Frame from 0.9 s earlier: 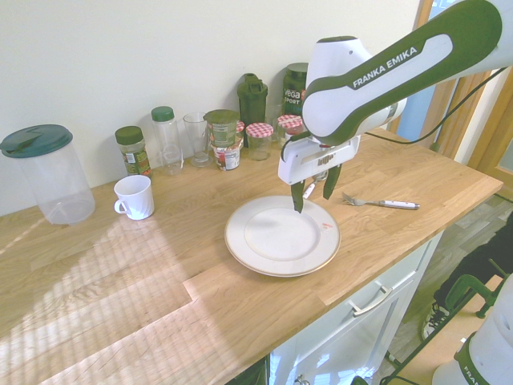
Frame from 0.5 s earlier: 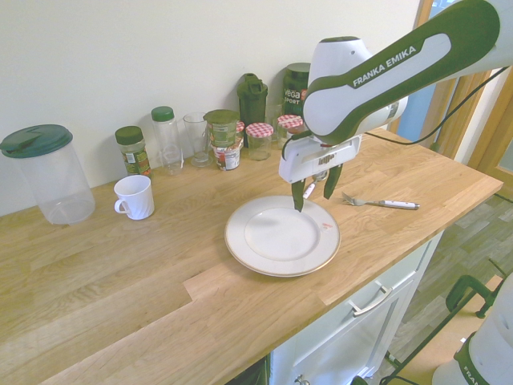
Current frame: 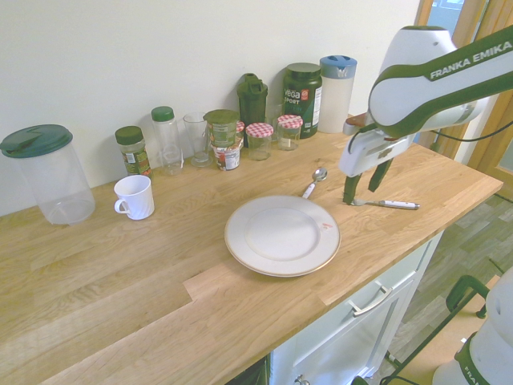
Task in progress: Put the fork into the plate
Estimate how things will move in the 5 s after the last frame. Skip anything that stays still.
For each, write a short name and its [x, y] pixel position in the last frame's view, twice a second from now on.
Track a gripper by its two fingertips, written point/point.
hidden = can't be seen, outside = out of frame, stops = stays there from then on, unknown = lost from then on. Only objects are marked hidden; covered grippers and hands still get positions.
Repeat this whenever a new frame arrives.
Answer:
fork with white handle: [382, 203] [382, 203] [382, 203] [382, 203] [382, 203] [382, 204] [382, 205] [382, 205] [379, 194] [376, 180] [350, 184]
robot gripper: [347, 203]/[372, 191] [382, 198]/[399, 182] [385, 204]/[400, 187] [388, 211]/[401, 193] [385, 215]/[397, 197] [385, 216]/[395, 200] [385, 212]/[390, 205] [384, 210]/[387, 205] [381, 200]/[384, 194] [378, 186]/[381, 181] [353, 189]/[356, 184]

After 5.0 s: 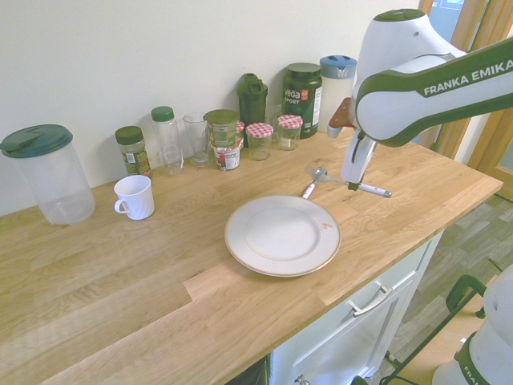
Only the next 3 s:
fork with white handle: [350, 184] [325, 194] [305, 197] [294, 208] [286, 216] [281, 220] [277, 224]
robot gripper: [353, 189]/[356, 184] [330, 199]/[332, 193] [311, 202]/[313, 196] [299, 212]/[301, 206] [292, 220]/[292, 214] [288, 226]/[288, 219] [284, 230]/[285, 224]

